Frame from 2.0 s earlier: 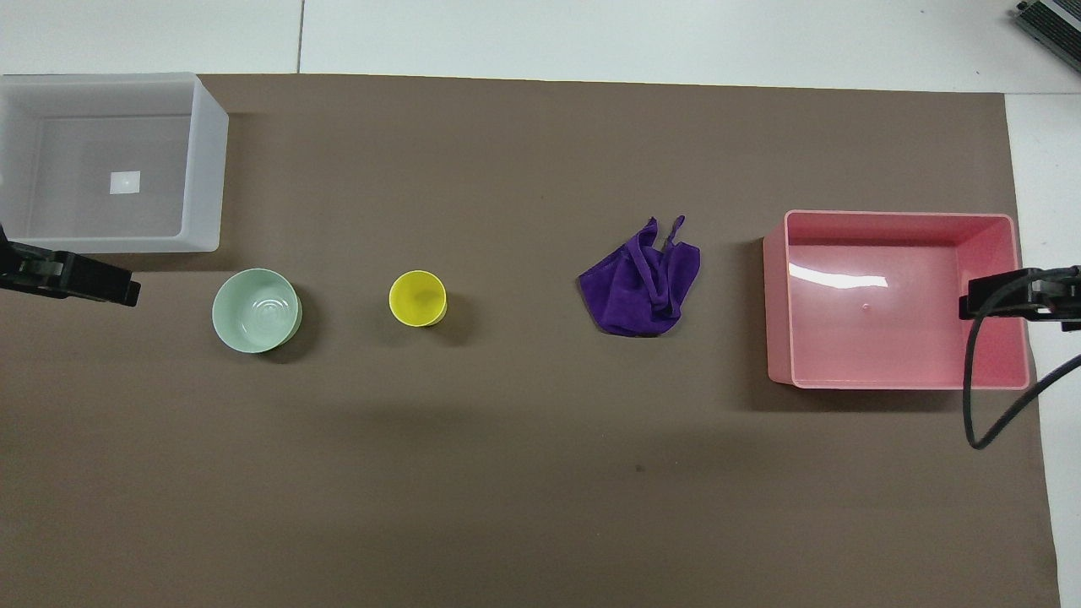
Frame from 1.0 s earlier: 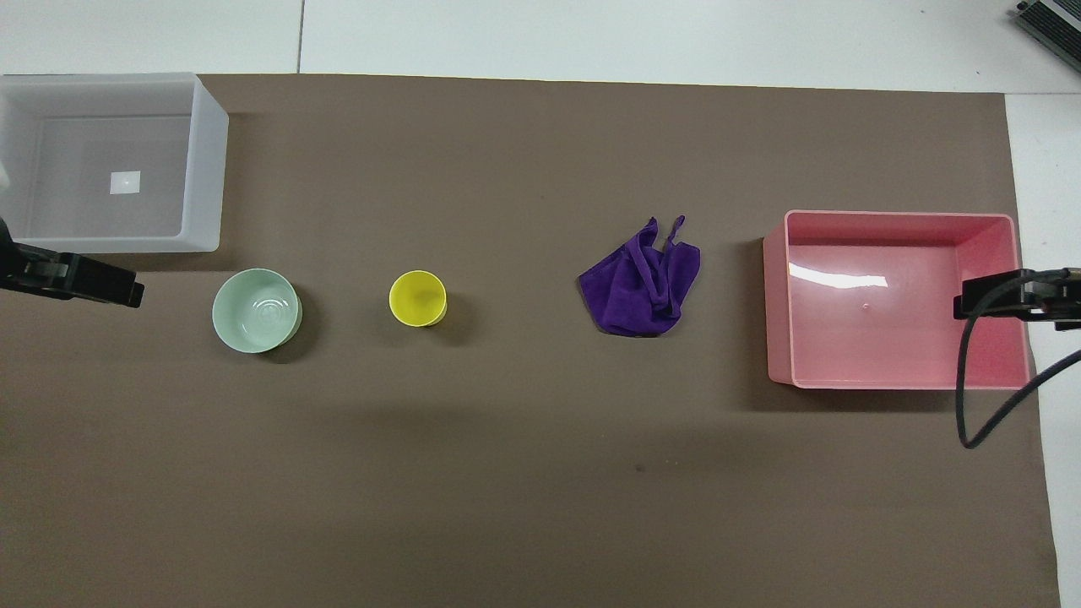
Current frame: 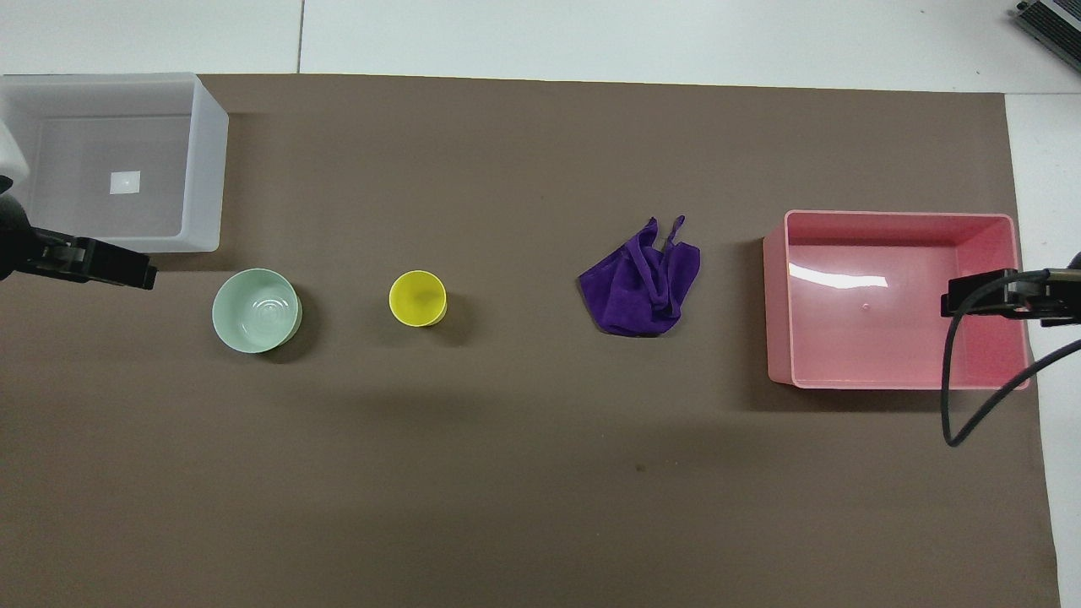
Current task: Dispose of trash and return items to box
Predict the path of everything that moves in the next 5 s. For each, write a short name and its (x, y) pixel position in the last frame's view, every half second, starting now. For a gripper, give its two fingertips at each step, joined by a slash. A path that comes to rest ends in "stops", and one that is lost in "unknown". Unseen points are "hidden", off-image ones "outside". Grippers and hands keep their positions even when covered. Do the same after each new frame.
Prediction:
pale green bowl: (257, 311) (257, 311) (257, 311) (257, 311) (257, 311) (257, 308) (260, 297) (228, 238) (168, 173) (106, 125) (103, 125)
purple cloth: (640, 282) (640, 282) (640, 282) (640, 282) (640, 282) (643, 282) (651, 281) (711, 257) (800, 249) (880, 258) (919, 274)
robot's left gripper: (144, 275)/(52, 262) (172, 265)/(88, 255) (215, 278)/(143, 271) (240, 298)/(175, 294) (251, 305)/(189, 301) (236, 306)/(207, 304) (221, 296)/(220, 296) (184, 236)/(182, 236) (118, 171)/(117, 171) (56, 127)/(54, 127) (56, 128)/(55, 128)
robot's right gripper: (1043, 315)/(949, 306) (1017, 290)/(925, 283) (857, 240)/(780, 236) (738, 232)/(673, 233) (677, 254)/(619, 256) (665, 277)/(618, 280) (655, 277)/(646, 277) (715, 249)/(706, 248) (811, 240)/(800, 238) (893, 252)/(882, 251) (934, 266)/(923, 265)

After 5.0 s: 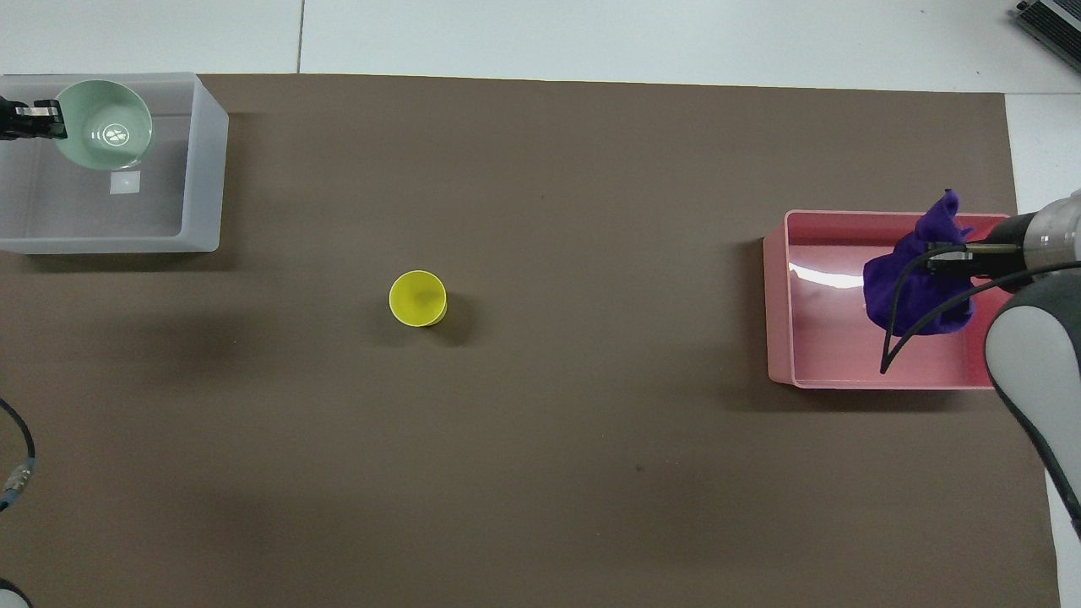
pale green bowl: (103, 125) (103, 132) (114, 148) (117, 169) (108, 178) stops
yellow cup: (417, 299) (417, 299) (417, 299) (417, 299) (417, 299) (417, 299) (417, 299) (417, 299) (417, 299) (415, 298) (372, 258)
purple cloth: (919, 274) (912, 285) (897, 304) (876, 314) (863, 311) stops
robot's left gripper: (56, 128)/(55, 128) (58, 136)/(56, 137) (70, 151)/(68, 151) (74, 175)/(73, 175) (69, 176)/(51, 180) (86, 148)/(25, 152) (229, 177)/(163, 167) (371, 256)/(315, 243) (405, 303)/(354, 288) (401, 298)/(399, 298) (353, 256)/(351, 256)
robot's right gripper: (934, 266)/(923, 265) (928, 278)/(918, 277) (908, 297)/(899, 297) (887, 308)/(876, 307) (912, 298)/(856, 294) (877, 284)/(814, 274) (913, 267)/(840, 255) (976, 276)/(892, 262) (1027, 313)/(934, 303) (1043, 314)/(950, 308) (1052, 315)/(959, 308)

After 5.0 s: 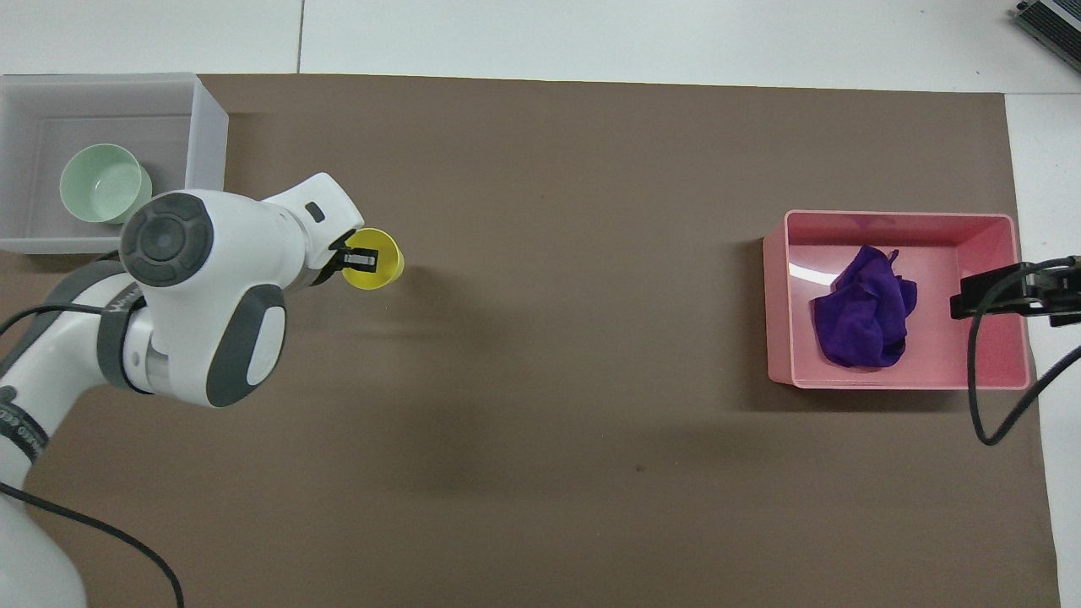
yellow cup: (372, 258) (233, 196) (115, 144) (64, 132) (68, 159) (86, 171) (93, 181) (93, 181) hidden (93, 181) (93, 181)
robot's left gripper: (353, 256)/(351, 256) (211, 196)/(209, 195) (83, 143)/(80, 143) (34, 132)/(32, 132) (42, 160)/(40, 161) (59, 172)/(56, 173) (76, 174)/(34, 177) (107, 148)/(38, 144) (193, 195)/(121, 186) (197, 219)/(119, 209) (143, 227)/(54, 214)
robot's right gripper: (1052, 315)/(959, 308) (1037, 309)/(944, 305) (1039, 312)/(946, 308) (1039, 312)/(946, 308) (1030, 312)/(937, 309) (1030, 315)/(937, 312) (1030, 315)/(937, 312) (1031, 315)/(937, 312) (1035, 316)/(942, 312) stops

